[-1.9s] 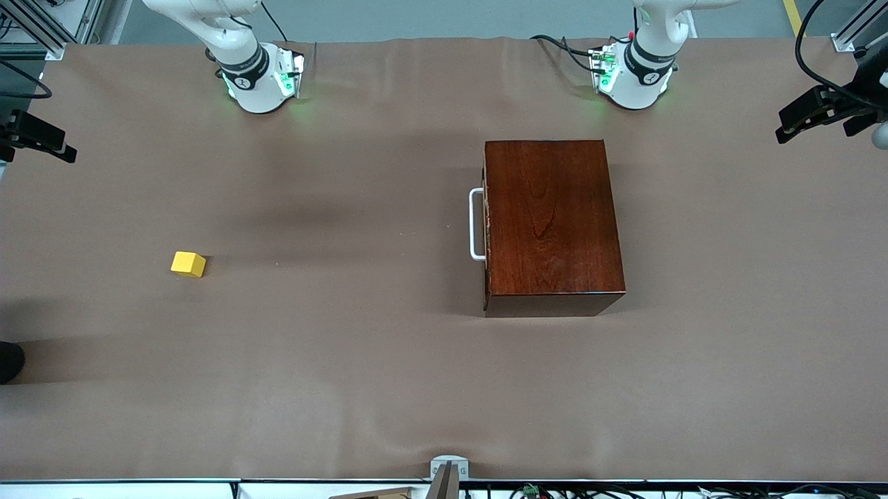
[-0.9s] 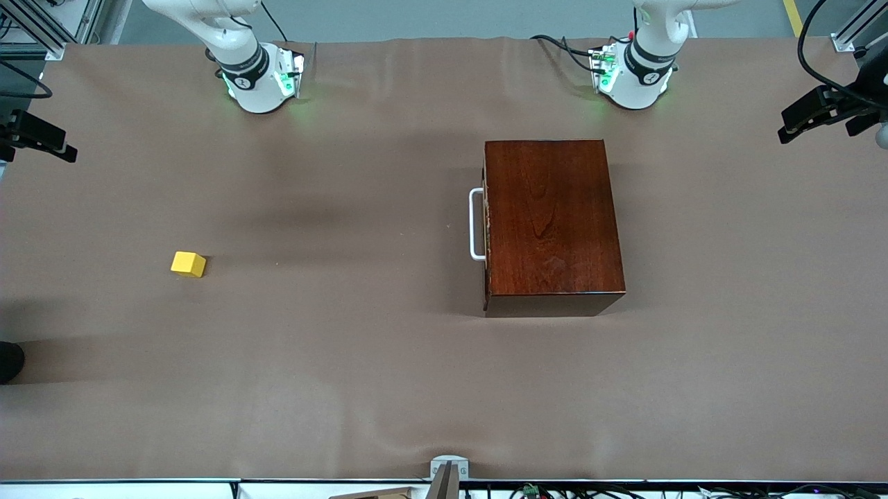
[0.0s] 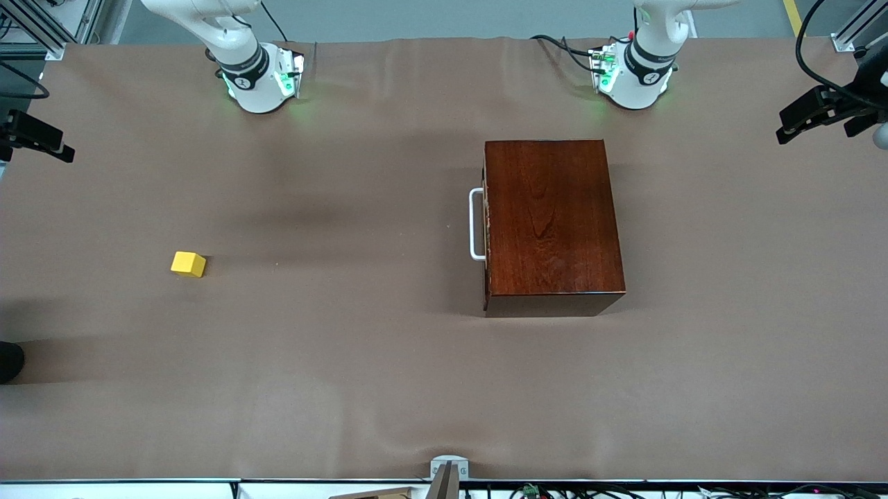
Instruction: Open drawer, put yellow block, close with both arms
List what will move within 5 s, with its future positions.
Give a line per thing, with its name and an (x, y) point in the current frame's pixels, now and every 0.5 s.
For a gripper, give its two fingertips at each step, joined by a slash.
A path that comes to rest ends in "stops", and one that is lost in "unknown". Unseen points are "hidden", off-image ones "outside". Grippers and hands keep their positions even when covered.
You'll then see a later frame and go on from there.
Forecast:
robot's left gripper: (781, 139)/(844, 132) (714, 160)/(774, 161) (637, 167)/(694, 172) (527, 180)/(579, 179) (452, 206)/(498, 210) (427, 216)/(467, 218) (432, 223)/(469, 225) (436, 224)/(472, 223) (442, 229)/(478, 225) (438, 234)/(474, 228) (432, 238)/(468, 231)
robot's right gripper: (13, 156)/(71, 157) (14, 156)/(72, 157) (14, 156)/(72, 157) (14, 156)/(72, 156) (14, 156)/(72, 156) (13, 155)/(70, 156) (8, 156)/(65, 158) (8, 171)/(63, 175) (1, 186)/(56, 191) (19, 195)/(72, 199) (30, 207)/(81, 211)

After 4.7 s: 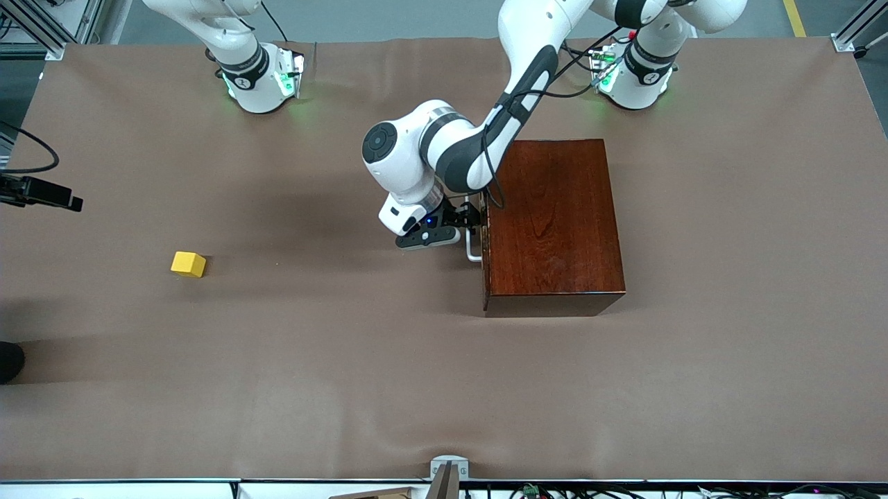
wooden drawer with white handle: (540, 227) (535, 227) (530, 227) (526, 227) (522, 227) (515, 227) (505, 227) stops
robot's left gripper: (435, 238)/(471, 231) (429, 238)/(466, 231) (423, 240)/(460, 233) (419, 243)/(456, 234) (414, 244)/(451, 235) (411, 244)/(448, 235) (395, 244)/(434, 236) (386, 240)/(426, 233) (404, 234)/(449, 223) (517, 225)/(571, 210) (652, 203)/(713, 189)
robot's right gripper: (27, 201)/(78, 205) (37, 214)/(87, 218) (40, 232)/(88, 237) (66, 245)/(109, 251) (88, 250)/(128, 257) (108, 252)/(145, 260) (126, 254)/(162, 262) (144, 256)/(178, 263) (157, 257)/(190, 264) (164, 259)/(197, 266) (181, 261)/(200, 265)

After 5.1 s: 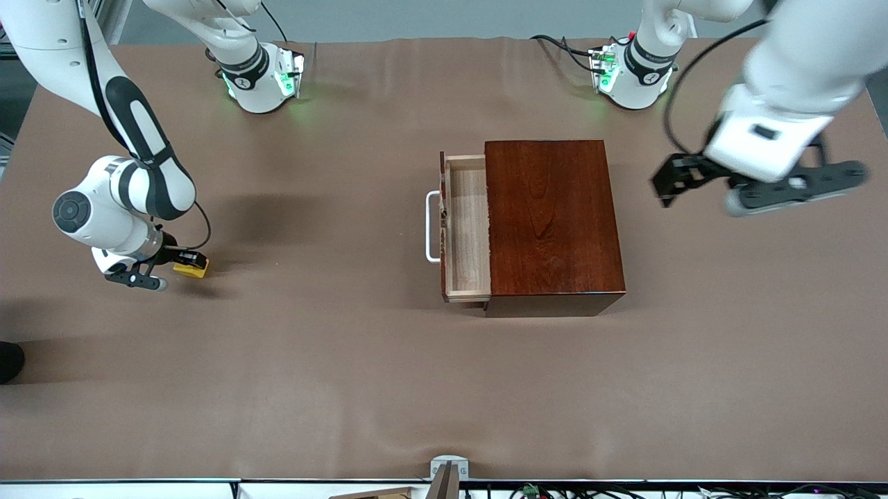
yellow block: (191, 265) (186, 255) (165, 236) (161, 213) (181, 195) (249, 181) (318, 179) (377, 187) (421, 193) (440, 197) (457, 200)
robot's left gripper: (666, 203)/(728, 189) (776, 186)/(844, 176) (776, 171)/(839, 161) (772, 162)/(833, 153) (766, 151)/(828, 142) (764, 147)/(826, 138) (759, 159)/(820, 151) stops
robot's right gripper: (182, 261)/(201, 265) (177, 250)/(196, 254) (155, 231)/(177, 233) (143, 207)/(164, 211) (162, 188)/(185, 197) (252, 169)/(272, 184) (304, 165)/(320, 185) (376, 178)/(385, 201) (422, 183)/(428, 207) (452, 181)/(457, 204) (458, 187)/(463, 209)

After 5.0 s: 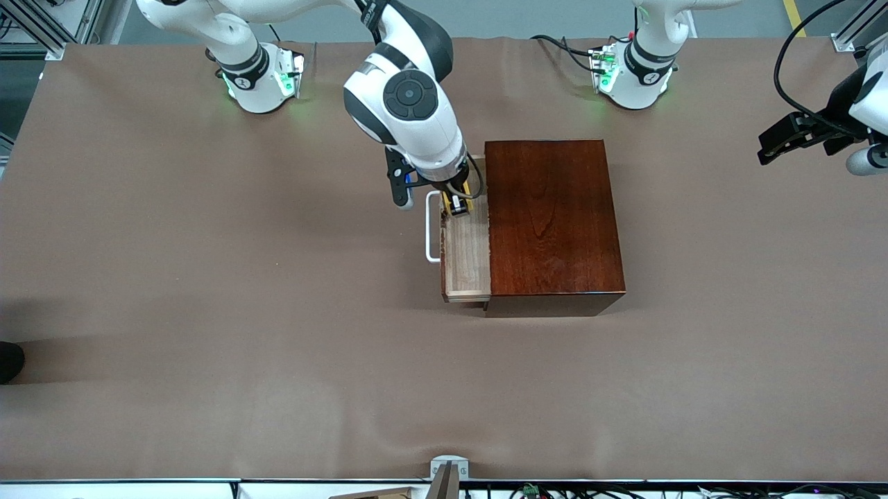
robot's left gripper: (763, 160)/(824, 151) (765, 159)/(826, 150) (764, 159)/(825, 150) (747, 157)/(806, 150) (711, 156)/(770, 149) (637, 179)/(692, 166) (562, 206)/(611, 188) (532, 217)/(579, 199) (529, 219)/(576, 201) (515, 228)/(561, 209) (476, 231)/(518, 209)
robot's right gripper: (458, 186)/(463, 209) (458, 191)/(463, 213) (461, 192)/(466, 214) (461, 197)/(466, 219) (463, 197)/(468, 218) (463, 197)/(468, 219) (463, 198)/(468, 219) (463, 199)/(468, 220) (461, 198)/(466, 224) (451, 202)/(456, 233) (434, 210)/(436, 252)

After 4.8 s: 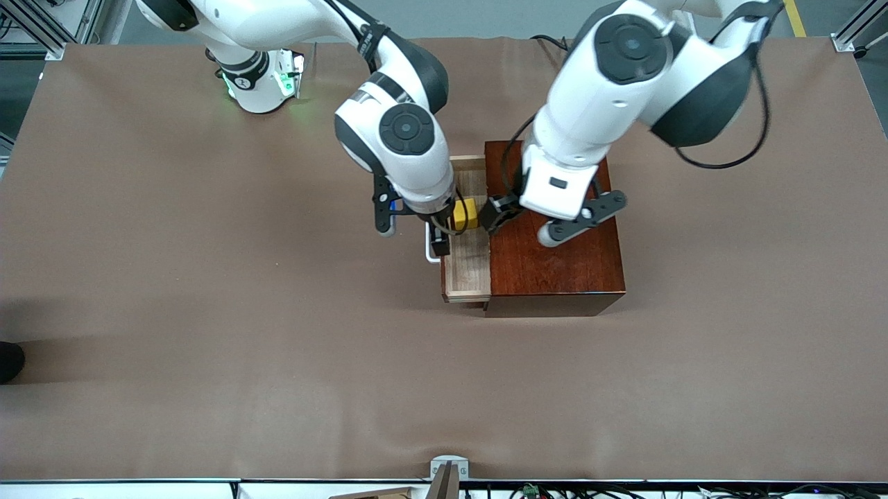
wooden drawer with white handle: (499, 227) (499, 227) (499, 227) (499, 227) (499, 227) (503, 227) (517, 227) (533, 227) (542, 227) stops
robot's left gripper: (492, 230)/(535, 208) (445, 234)/(485, 211) (423, 238)/(462, 216) (391, 252)/(426, 230) (371, 263)/(401, 241) (391, 260)/(417, 234) (418, 262)/(441, 232) (444, 269)/(463, 236) (447, 272)/(466, 238) (506, 278)/(535, 240) (620, 276)/(661, 242)
robot's right gripper: (441, 206)/(445, 246) (407, 219)/(410, 262) (332, 218)/(343, 263) (255, 208)/(277, 252) (175, 198)/(213, 234) (115, 177)/(166, 200) (45, 170)/(105, 176) (18, 175)/(76, 172) (20, 159)/(76, 156) (13, 159)/(71, 157) (22, 160)/(80, 157)

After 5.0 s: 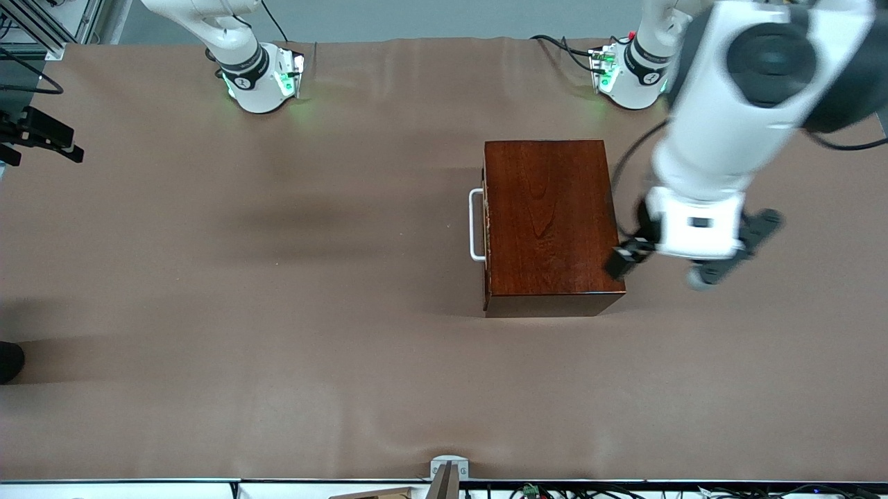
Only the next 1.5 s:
robot's left gripper: (617, 276)/(658, 242) (723, 271)/(775, 247) (795, 223)/(855, 209) (802, 192)/(864, 183)

